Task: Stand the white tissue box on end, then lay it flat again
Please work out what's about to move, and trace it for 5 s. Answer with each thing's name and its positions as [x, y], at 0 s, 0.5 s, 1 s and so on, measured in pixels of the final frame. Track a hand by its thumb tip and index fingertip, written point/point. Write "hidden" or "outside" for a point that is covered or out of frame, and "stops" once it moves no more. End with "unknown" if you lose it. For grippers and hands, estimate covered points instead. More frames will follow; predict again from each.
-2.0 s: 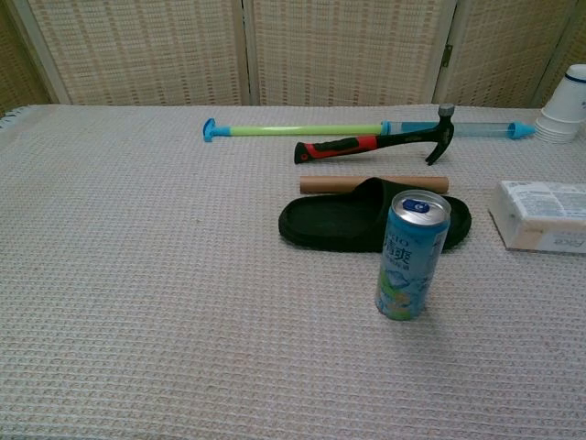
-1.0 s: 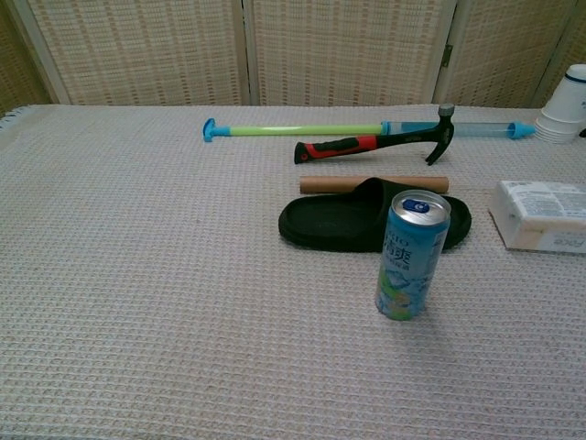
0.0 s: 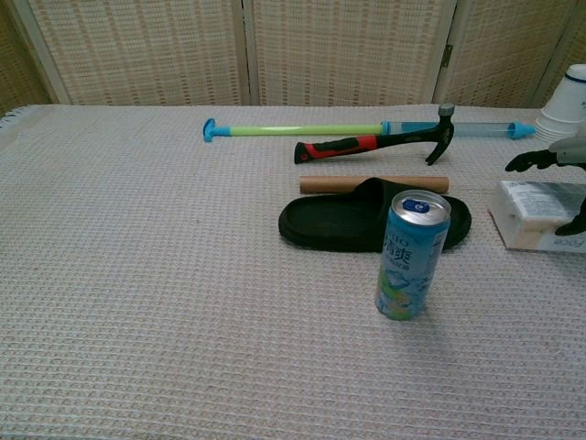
white tissue box: [555, 216] [556, 217] [556, 217] [526, 169] [541, 191] [532, 210] [545, 215] stops
five-fingered robot hand: [556, 233]/[505, 170] [550, 236]/[504, 181] [544, 228]/[509, 180] [522, 162]/[518, 107] [556, 181]/[544, 129] [548, 204]/[533, 148] [569, 225]/[559, 159] [575, 236]/[568, 166] [584, 220]/[553, 141] [584, 182]/[572, 84] [584, 186]/[561, 92]

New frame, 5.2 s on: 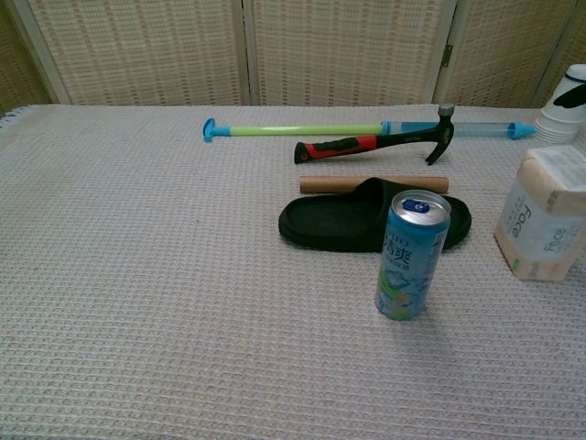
white tissue box: [546, 213] [545, 213] [546, 213] [550, 214] [550, 199] [544, 169] [536, 160] [532, 187] [545, 207] [560, 220] [565, 217]
five-fingered robot hand: [584, 192]/[553, 103] [584, 203]/[534, 118] [582, 208]/[527, 131] [581, 207]/[533, 147] [582, 191]/[544, 136] [583, 162]/[553, 110] [580, 156]/[556, 107] [576, 186]/[549, 135] [584, 211]/[566, 164] [584, 225]/[582, 184] outside

